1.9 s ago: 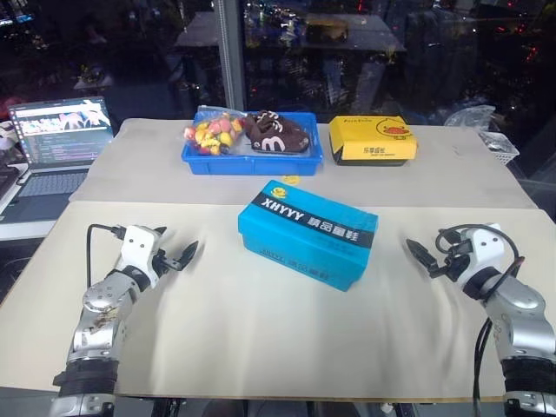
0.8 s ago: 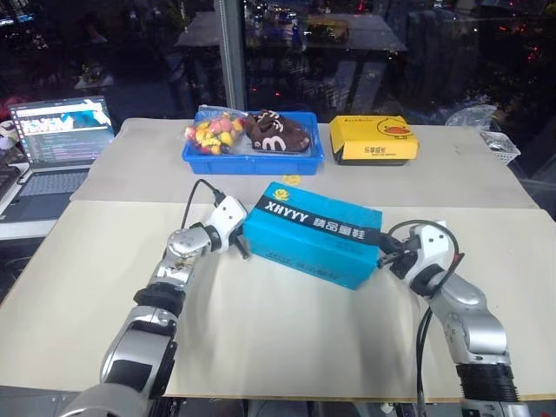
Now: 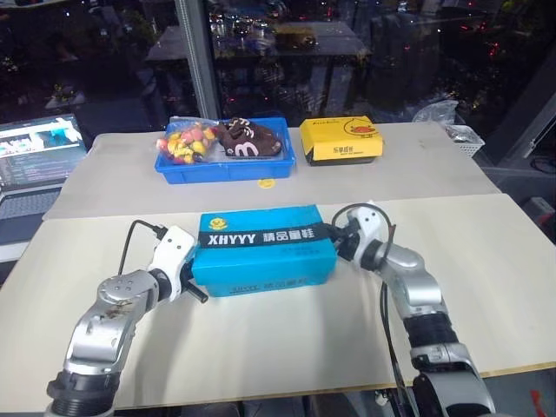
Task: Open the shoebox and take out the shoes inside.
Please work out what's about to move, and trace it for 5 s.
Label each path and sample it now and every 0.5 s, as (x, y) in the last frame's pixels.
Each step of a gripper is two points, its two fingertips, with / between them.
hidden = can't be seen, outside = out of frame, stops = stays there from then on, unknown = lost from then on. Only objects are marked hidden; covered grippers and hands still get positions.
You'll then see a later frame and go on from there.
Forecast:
turquoise shoebox: (264, 250) (252, 256) (264, 253) (264, 253) (263, 251) (260, 235) (261, 242) stops
left gripper: (211, 253)/(219, 265) (193, 265)/(203, 273) (179, 233)/(191, 250) (177, 192)/(191, 220) (148, 192)/(163, 224) (129, 210)/(145, 244) (132, 212)/(148, 250) (137, 212)/(154, 249) (141, 212)/(159, 249) stops
right gripper: (317, 224)/(311, 232) (306, 231)/(301, 238) (350, 234)/(346, 238) (342, 273)/(340, 276) (331, 268)/(330, 271) (314, 203)/(313, 206) (305, 173)/(304, 178) (289, 198)/(289, 210) (274, 223)/(274, 242) (269, 220)/(268, 240) (272, 223)/(269, 239)

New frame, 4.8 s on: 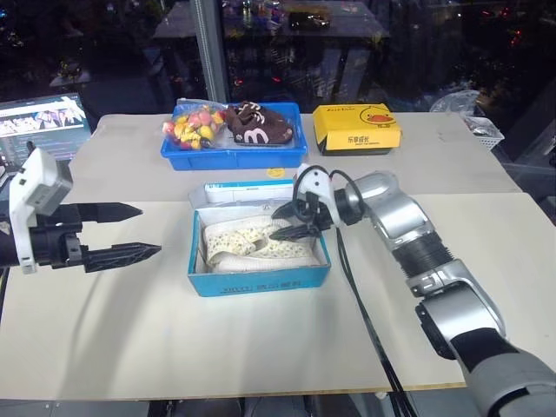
turquoise shoebox: (261, 242) (261, 242) (260, 244) (258, 252) (255, 260) (258, 266) (263, 266) stops
cream patterned shoe: (266, 259) (266, 258) (266, 256) (265, 254) (263, 252) (264, 262) (265, 257) (298, 230) (382, 178) (417, 203) (413, 204)
cream patterned shoe: (251, 241) (251, 241) (251, 242) (248, 248) (246, 253) (247, 263) (251, 269) stops
left gripper: (143, 212)/(162, 248) (144, 213)/(163, 248) (145, 213)/(164, 249) (148, 214)/(167, 249) (151, 214)/(170, 250) (155, 215)/(172, 250) (157, 215)/(174, 249) (163, 212)/(179, 248) (172, 213)/(186, 248) (176, 210)/(190, 245) (178, 211)/(191, 246)
right gripper: (271, 217)/(268, 237) (273, 231)/(271, 242) (276, 237)/(273, 243) (277, 228)/(275, 234) (279, 220)/(276, 224) (283, 226)/(281, 230) (276, 214)/(275, 218) (301, 189)/(300, 192) (388, 155)/(387, 159) (430, 170)/(423, 179) (369, 177)/(356, 200)

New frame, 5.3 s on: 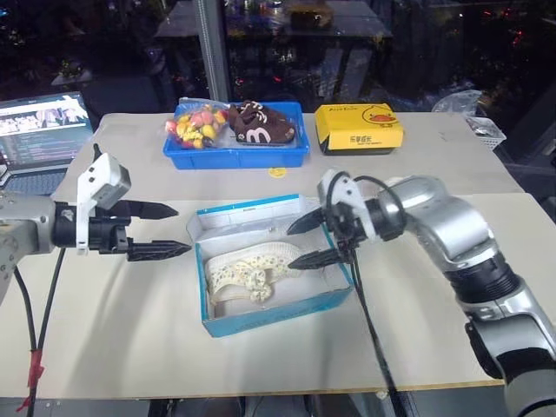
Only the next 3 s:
turquoise shoebox: (267, 266) (267, 266) (264, 266) (255, 263) (243, 255) (237, 262) (238, 262)
cream patterned shoe: (253, 272) (253, 272) (250, 272) (243, 258) (256, 180) (335, 129) (354, 193)
right gripper: (287, 233)/(288, 266) (289, 236)/(289, 266) (287, 240)/(285, 265) (284, 229)/(280, 242) (306, 176)/(303, 182) (377, 145)/(376, 149) (392, 203)/(388, 206)

